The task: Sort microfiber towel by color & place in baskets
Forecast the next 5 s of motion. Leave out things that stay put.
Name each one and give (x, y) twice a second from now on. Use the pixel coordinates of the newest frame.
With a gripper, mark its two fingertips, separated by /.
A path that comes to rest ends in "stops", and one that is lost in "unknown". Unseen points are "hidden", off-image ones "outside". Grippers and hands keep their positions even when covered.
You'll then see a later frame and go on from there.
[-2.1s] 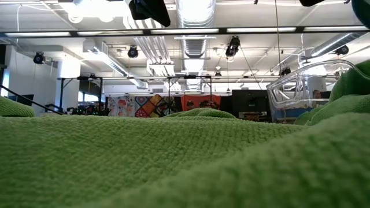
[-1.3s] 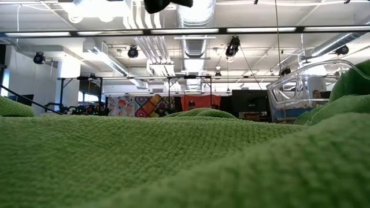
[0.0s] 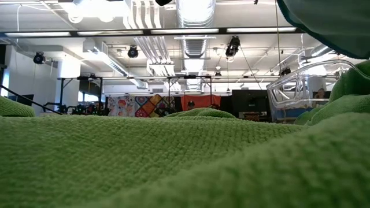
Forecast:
grey-blue towel with teal trim: (330, 20) (329, 22) (327, 38) (325, 70) (333, 85) (340, 101) stops
robot's right gripper: (293, 6)/(292, 7) (292, 5)/(291, 5) (285, 10)/(283, 10) outside/(293, 4) (327, 17)/(314, 22) (289, 24)/(282, 26) (285, 27)/(278, 28) (254, 46)/(252, 47) (222, 86)/(220, 87) (191, 126)/(191, 124) (197, 135)/(196, 133)

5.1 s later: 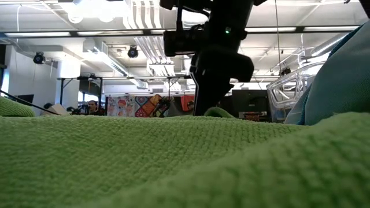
green microfiber towel: (198, 122) (188, 125) (187, 125) (186, 107) (185, 90) (208, 62) (252, 45) (280, 44) (301, 50) (301, 72) (289, 89)
robot's right gripper: (197, 134)/(196, 131) (211, 162)/(210, 158) (211, 156)/(211, 155) (205, 127)/(205, 127) (201, 61)/(201, 61) outside outside outside outside outside outside

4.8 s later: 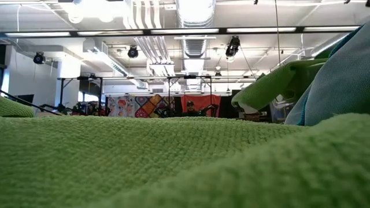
robot's right gripper: outside outside outside (355, 79)/(354, 79) (331, 113)/(330, 112) (334, 118)/(330, 116) (287, 74)/(286, 72) (239, 47)/(238, 47) (210, 14)/(210, 14) (223, 22)/(223, 23) (212, 36)/(211, 38)

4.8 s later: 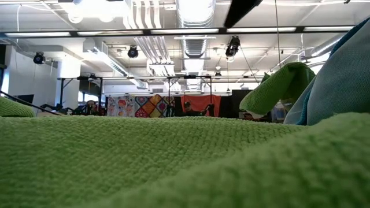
green microfiber towel: (185, 162) (185, 162) (185, 163) (185, 163) (185, 163) (185, 163) (185, 164) (184, 164) (183, 165) (177, 120) (188, 56)
robot's right gripper: (229, 40)/(229, 41) (203, 42)/(201, 49) (225, 166)/(221, 166) (219, 196)/(216, 194) (229, 201)/(220, 196) (211, 143)/(203, 148) (209, 152)/(198, 156) outside outside (185, 100)/(185, 100) outside

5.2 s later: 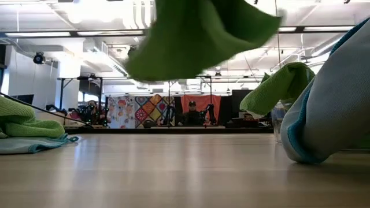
green microfiber towel: (198, 34) (252, 44) (298, 55) (299, 67) (298, 80) (296, 92) stops
robot's left gripper: outside outside outside outside outside outside outside outside outside outside (49, 30)/(49, 30)
robot's right gripper: outside (280, 14)/(280, 14) (324, 8)/(324, 8) (369, 51)/(369, 51) outside outside outside (264, 18)/(263, 21) (175, 26)/(176, 28) (117, 91)/(118, 91) (174, 64)/(175, 65)

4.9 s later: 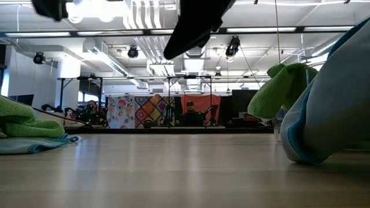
green microfiber towel: (23, 120) (23, 120) (23, 120) (23, 120) (25, 123) (26, 125) (27, 126) (28, 126) (29, 127) (60, 79) (110, 39)
pale blue towel with teal trim: (31, 144) (31, 144) (31, 144) (31, 144) (31, 144) (31, 144) (32, 144) (33, 145) (35, 145) (38, 144) (39, 144)
robot's left gripper: (60, 18)/(60, 18) (6, 56)/(6, 56) outside outside outside outside outside outside outside (35, 79)/(35, 78) outside
robot's right gripper: (164, 70)/(164, 72) (188, 37)/(187, 41) (199, 33)/(197, 38) (204, 38)/(203, 43) (214, 41)/(212, 46) (216, 39)/(214, 44) (216, 39)/(214, 44) (216, 39)/(214, 44) (216, 39)/(214, 44) (208, 39)/(207, 43) (171, 16)/(172, 19)

